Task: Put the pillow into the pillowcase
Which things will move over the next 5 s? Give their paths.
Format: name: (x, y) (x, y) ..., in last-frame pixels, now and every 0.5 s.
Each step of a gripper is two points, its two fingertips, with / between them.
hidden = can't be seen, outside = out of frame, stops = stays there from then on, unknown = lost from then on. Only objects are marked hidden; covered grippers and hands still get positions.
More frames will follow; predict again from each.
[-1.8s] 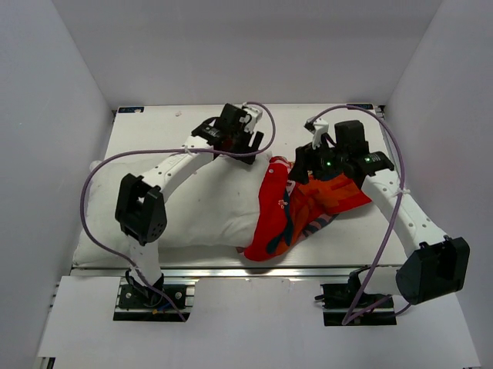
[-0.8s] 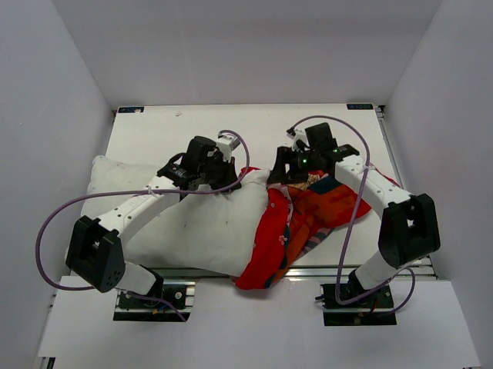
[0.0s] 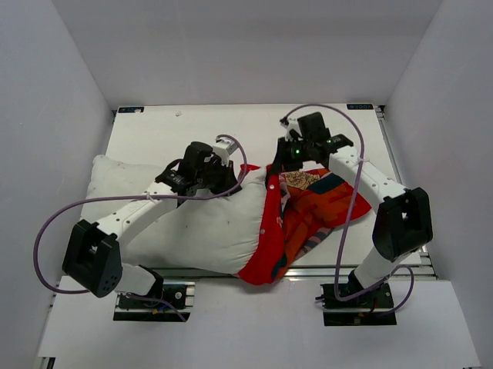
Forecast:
white pillow: (179, 218) (177, 217) (174, 209) (182, 199) (176, 197) (170, 196) (166, 195) (166, 195) (167, 195) (165, 190) (169, 189)
red patterned pillowcase: (300, 213) (299, 209) (297, 199) (291, 183) (287, 182) (282, 181) (280, 181) (283, 181) (284, 180) (286, 176) (291, 175)
robot's left gripper: (241, 190)/(241, 190) (243, 188)/(243, 188) (239, 164)/(239, 164) (234, 137)/(240, 136) (202, 150)/(211, 150) (185, 190)/(195, 187) (190, 198)/(210, 197) (202, 213)/(224, 223) (197, 209)/(204, 212) (207, 198)/(207, 198) (216, 198)/(216, 198)
robot's right gripper: (270, 171)/(270, 171) (261, 150)/(261, 150) (247, 135)/(247, 135) (239, 144)/(239, 144) (229, 138)/(229, 138) (203, 158)/(213, 154) (264, 168)/(277, 156) (270, 205)/(283, 188) (262, 205)/(275, 192) (248, 196)/(263, 186) (246, 190)/(258, 183)

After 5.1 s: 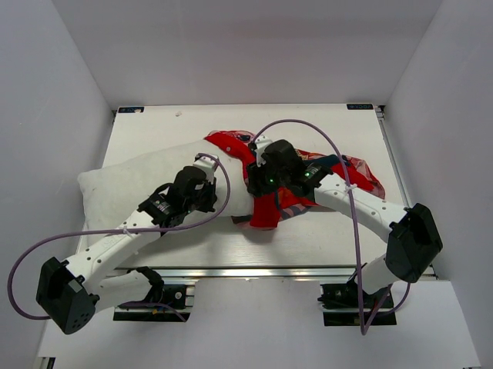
white pillow: (169, 189) (176, 192) (186, 193) (196, 194) (196, 200) (197, 198) (197, 197) (204, 177) (218, 169) (230, 172) (237, 181)
red patterned pillowcase: (291, 175) (293, 174) (293, 167) (291, 163) (293, 172) (289, 174) (289, 174) (291, 165) (297, 145) (298, 131) (293, 123)
robot's left gripper: (216, 198)/(216, 198) (225, 194)/(225, 194) (232, 179)/(232, 179) (246, 163)/(246, 163) (238, 174)/(252, 176) (217, 171)/(238, 182) (232, 218)/(250, 239) (220, 199)/(220, 199) (230, 138)/(230, 138) (245, 132)/(245, 132) (243, 138)/(243, 138)
robot's right gripper: (248, 189)/(257, 183) (240, 176)/(240, 176) (231, 151)/(231, 151) (240, 153)/(240, 153) (255, 163)/(270, 151) (283, 191)/(288, 162) (289, 197)/(295, 169) (290, 195)/(299, 168) (289, 176)/(305, 150) (274, 158)/(292, 146) (277, 137)/(290, 130)

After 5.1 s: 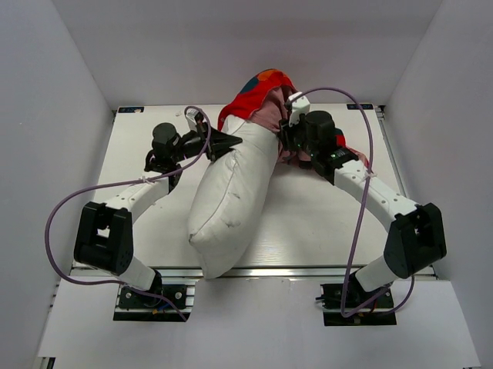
white pillow: (236, 181) (230, 187) (228, 188) (218, 179) (216, 169) (213, 165) (212, 165) (212, 162) (212, 171) (209, 175) (207, 175)
red patterned pillowcase: (293, 123) (290, 123) (305, 140) (309, 142) (308, 140) (296, 134) (299, 134) (296, 133) (298, 149) (298, 160) (296, 161)
robot's left gripper: (242, 141)/(242, 141) (237, 143)/(237, 143) (241, 136)/(241, 136) (198, 113)/(205, 101) (217, 152)/(233, 153) (213, 180)/(231, 188) (223, 183)/(223, 183) (223, 174)/(223, 174) (225, 165)/(225, 165) (215, 142)/(215, 142) (228, 158)/(228, 158)
robot's right gripper: (278, 134)/(287, 130) (266, 137)/(266, 137) (246, 128)/(246, 128) (250, 150)/(250, 150) (225, 135)/(239, 126) (275, 138)/(289, 123) (270, 168)/(285, 151) (274, 153)/(280, 147) (236, 143)/(236, 143) (230, 131)/(230, 131) (226, 149)/(226, 149)

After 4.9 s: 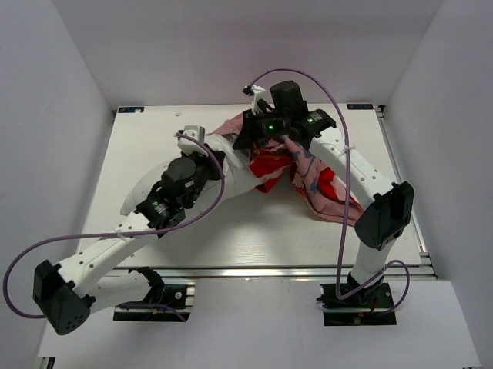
white pillow: (205, 175) (211, 174) (215, 167) (216, 166) (215, 166) (215, 166) (215, 166) (216, 166) (216, 166) (217, 166) (221, 170)
red patterned pillowcase: (296, 161) (297, 160) (292, 155) (291, 154) (291, 150) (290, 140) (288, 140) (288, 140) (288, 140) (288, 140) (288, 132)
robot's left gripper: (224, 152)/(224, 152) (230, 155)/(230, 155) (219, 155)/(219, 155) (219, 155)/(219, 155) (215, 156)/(215, 156) (216, 157)/(216, 157) (217, 158)/(217, 158) (222, 159)/(222, 159) (222, 159)/(222, 159) (222, 159)/(222, 159) (221, 148)/(221, 148)
robot's right gripper: (233, 147)/(233, 147) (233, 154)/(242, 147) (317, 145)/(339, 131) (319, 184)/(337, 178) (323, 166)/(323, 166) (354, 97)/(354, 97) (345, 76)/(364, 63) (268, 186)/(276, 160) (274, 196)/(269, 172) (270, 178)/(270, 178) (250, 125)/(250, 125)

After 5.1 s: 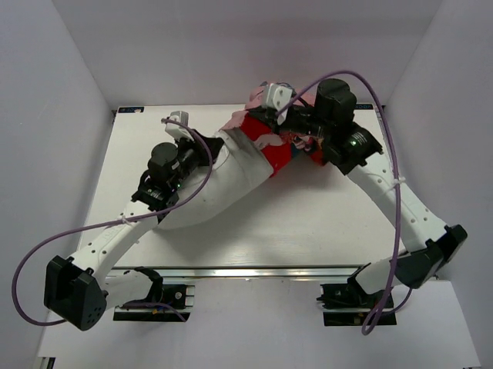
white pillow: (222, 171) (219, 166) (216, 160) (218, 145) (221, 137) (227, 128) (228, 122) (228, 123) (227, 128) (229, 138) (224, 152)
red patterned pillowcase: (288, 131) (295, 145) (303, 159) (304, 153) (305, 145) (309, 134) (317, 128) (318, 128) (319, 128) (319, 133) (308, 139)
robot's left gripper: (224, 139)/(224, 139) (229, 120)/(229, 120) (215, 128)/(220, 126) (176, 119)/(193, 115) (178, 153)/(199, 149) (164, 147)/(186, 141) (152, 142)/(171, 133) (172, 140)/(178, 136) (179, 146)/(179, 146) (191, 149)/(191, 149) (198, 128)/(198, 128)
robot's right gripper: (244, 112)/(244, 112) (234, 106)/(234, 106) (232, 127)/(232, 127) (243, 94)/(243, 94) (254, 85)/(265, 74) (268, 133)/(277, 116) (266, 150)/(279, 135) (264, 127)/(284, 122) (275, 128)/(282, 127) (254, 135)/(254, 135) (239, 108)/(239, 108)

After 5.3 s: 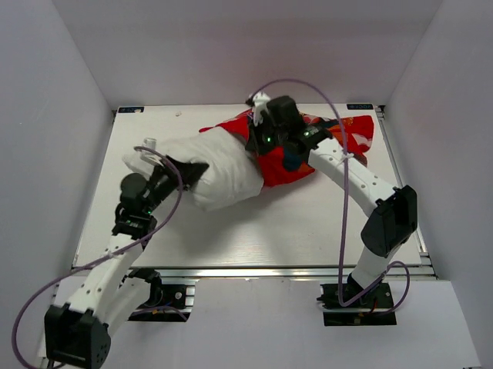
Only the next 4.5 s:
white pillow: (219, 161) (222, 162) (223, 158) (223, 159) (221, 161) (220, 164) (219, 162) (220, 156) (230, 149) (236, 154)
red patterned pillowcase: (299, 141) (300, 142) (300, 143) (297, 141) (297, 142) (297, 143) (298, 142) (300, 138) (307, 125) (313, 123)
robot's left gripper: (208, 164)/(208, 164) (215, 190)/(218, 188) (190, 171)/(205, 169) (192, 176)/(211, 179) (162, 177)/(184, 174) (219, 178)/(239, 189) (220, 183)/(232, 194) (235, 171)/(235, 171) (240, 133)/(240, 133) (250, 127)/(250, 127)
robot's right gripper: (246, 148)/(246, 148) (235, 168)/(239, 164) (262, 146)/(271, 131) (280, 165)/(292, 141) (281, 166)/(293, 143) (281, 167)/(294, 144) (283, 172)/(296, 149) (287, 179)/(300, 156) (288, 174)/(306, 159) (279, 166)/(300, 160)

